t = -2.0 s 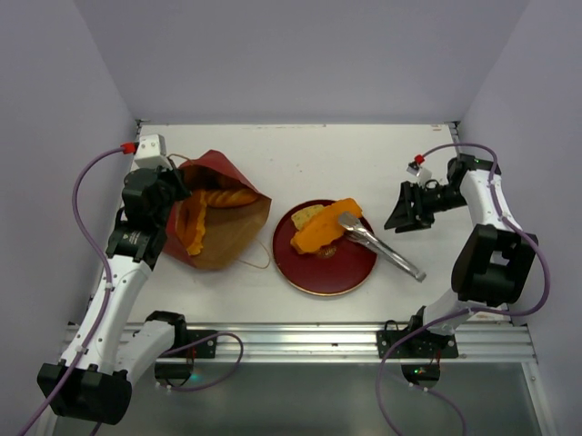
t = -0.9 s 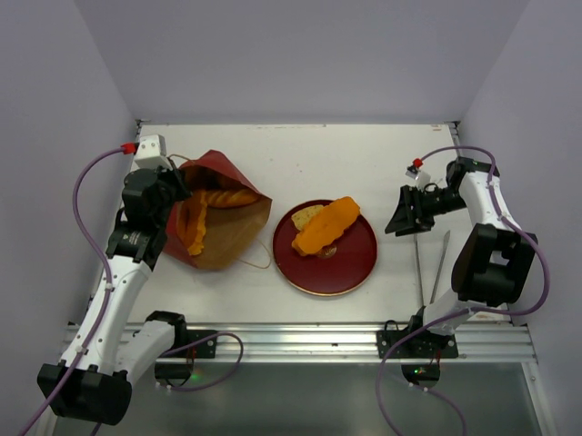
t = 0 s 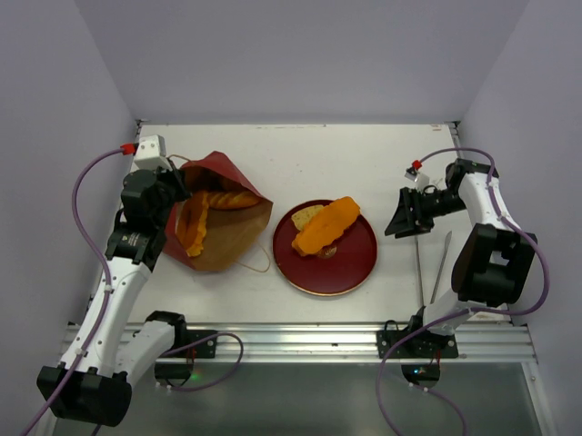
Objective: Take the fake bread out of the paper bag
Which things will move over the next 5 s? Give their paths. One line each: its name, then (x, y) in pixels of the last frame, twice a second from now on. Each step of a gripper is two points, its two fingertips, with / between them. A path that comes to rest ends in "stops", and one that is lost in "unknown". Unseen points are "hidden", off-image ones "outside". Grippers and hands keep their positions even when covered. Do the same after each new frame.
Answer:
robot's left gripper: (183, 170)/(183, 170) (183, 170)/(183, 170) (183, 170)/(183, 170) (183, 171)/(183, 171) (183, 172)/(183, 172) (183, 173)/(183, 173) (184, 174)/(184, 174) (187, 176)/(187, 176) (189, 179)/(189, 179) stops
robot's right gripper: (386, 232)/(395, 235) (386, 232)/(395, 235) (385, 232)/(394, 234) (386, 231)/(395, 233) (386, 232)/(395, 233) (388, 232)/(397, 231) (389, 234)/(399, 230) (398, 236)/(412, 231) (409, 233)/(427, 232) (413, 240)/(428, 237) (413, 253)/(416, 252)

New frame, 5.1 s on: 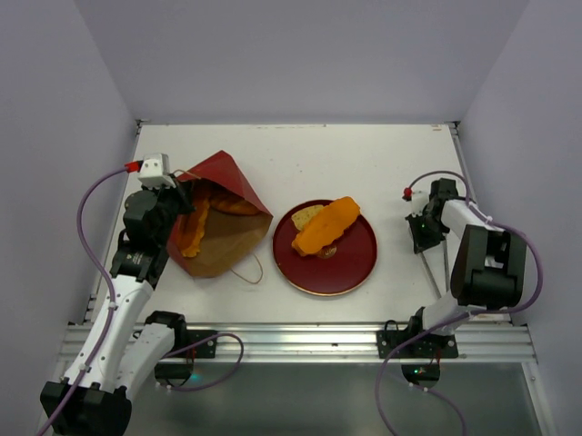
metal tongs: (436, 263) (427, 246) (414, 239) (412, 239) (412, 239) (412, 239) (413, 237) (415, 230) (416, 218) (414, 195) (399, 199)
robot's right gripper: (416, 250)/(416, 250) (396, 231)/(396, 231) (390, 231)/(391, 230) (387, 225)/(400, 216) (405, 235)/(430, 213) (401, 251)/(421, 233) (406, 249)/(425, 232) (416, 236)/(419, 234) (414, 230)/(415, 229) (412, 207)/(419, 202) (394, 209)/(402, 202)

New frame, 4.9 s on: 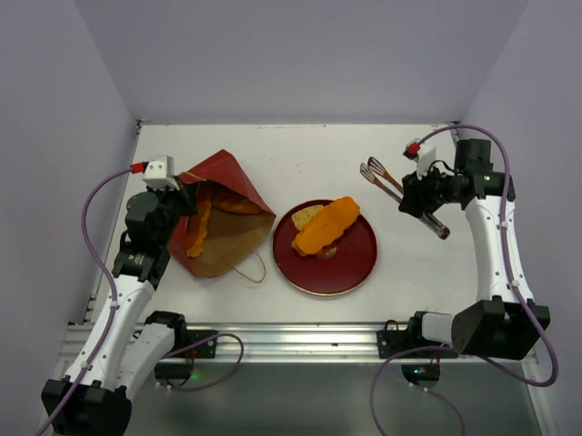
red paper bag: (219, 214) (219, 214) (214, 209) (208, 205) stops
metal tongs: (404, 197) (378, 210) (328, 213) (274, 214) (260, 208) (257, 206) (255, 206) (256, 205) (257, 203) stops
robot's right gripper: (399, 208)/(408, 201) (374, 218)/(380, 208) (333, 258)/(332, 245) (281, 233)/(280, 221) (271, 215)/(270, 203) (271, 217)/(270, 205) (272, 218)/(270, 205) (274, 218)/(272, 205) (276, 216)/(274, 202) (278, 215)/(276, 201) (279, 211)/(277, 202)

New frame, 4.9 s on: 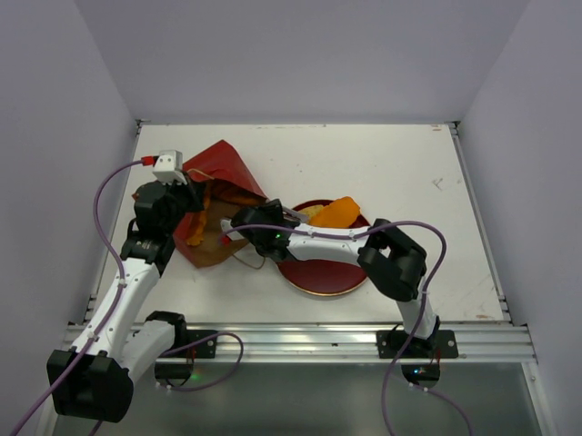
metal tongs: (260, 202) (262, 202) (269, 205) (280, 207) (290, 204) (298, 195) (319, 197) (355, 214) (382, 248) (387, 274) (387, 278)
striped baguette: (226, 193) (225, 193) (228, 193) (240, 198) (246, 193) (244, 178) (259, 181) (289, 197) (311, 231) (321, 268) (321, 273)
long flat orange bread: (197, 213) (198, 213) (200, 213) (205, 214) (205, 211) (199, 203) (198, 199) (198, 197) (198, 198) (196, 204) (196, 206)
robot's left gripper: (204, 183)/(204, 183) (204, 183)/(204, 183) (202, 182)/(202, 182) (202, 181)/(202, 181) (200, 168)/(200, 168) (191, 158)/(191, 158) (193, 157)/(193, 157) (194, 156)/(194, 156) (193, 157)/(193, 157) (191, 159)/(191, 159) (191, 163)/(191, 163)
robot's right gripper: (278, 211)/(276, 200) (279, 210)/(277, 202) (280, 211)/(279, 203) (287, 217)/(287, 208) (284, 210)/(284, 200) (283, 195)/(283, 185) (309, 198)/(311, 189) (348, 221)/(350, 211) (388, 258)/(391, 248) (394, 283)/(395, 273) (395, 288)/(395, 278)

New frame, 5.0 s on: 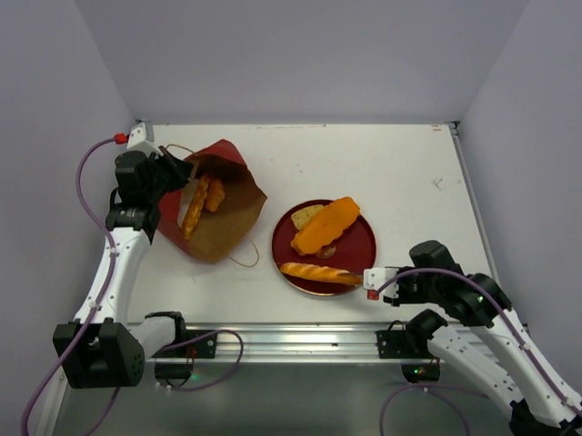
metal tongs: (387, 279) (386, 280) (386, 281) (360, 257) (334, 233) (287, 228) (256, 221) (244, 216) (240, 215) (240, 214) (249, 213)
robot's left gripper: (191, 164)/(191, 164) (192, 168)/(192, 168) (192, 167)/(192, 167) (192, 167)/(192, 167) (191, 167)/(191, 167) (196, 171)/(196, 171) (201, 180)/(201, 180) stops
robot's right gripper: (395, 288)/(395, 278) (394, 288)/(394, 274) (393, 291)/(392, 274) (388, 282)/(387, 265) (339, 244)/(340, 230) (272, 248)/(271, 235) (255, 229)/(251, 217) (254, 220)/(249, 208) (250, 216)/(244, 204) (252, 217)/(245, 207) (253, 214)/(252, 212)

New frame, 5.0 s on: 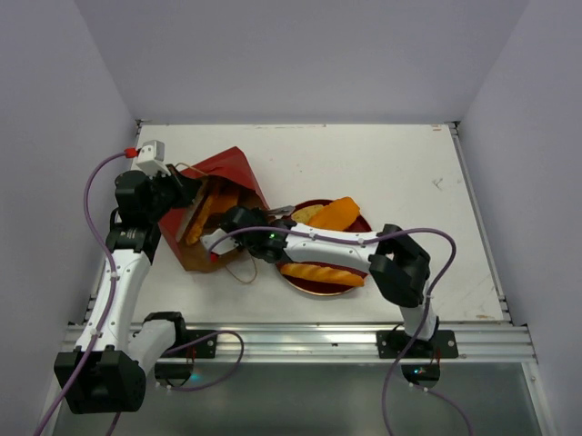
metal tongs: (250, 213) (257, 218) (293, 221) (358, 224) (380, 242) (379, 251) (378, 252) (373, 251) (370, 252) (344, 253) (320, 253)
small oval bread roll: (225, 198) (219, 204) (252, 212) (324, 210) (353, 230) (350, 244) (349, 247) (344, 250) (345, 257) stops
robot's right gripper: (253, 213)/(252, 211) (259, 217)/(258, 213) (308, 219)/(308, 215) (371, 232)/(372, 228) (395, 253)/(396, 249) (392, 261)/(393, 255) (388, 265)/(391, 252) (379, 264)/(382, 250) (376, 264)/(379, 249) (353, 254)/(353, 239) (320, 251)/(315, 237)

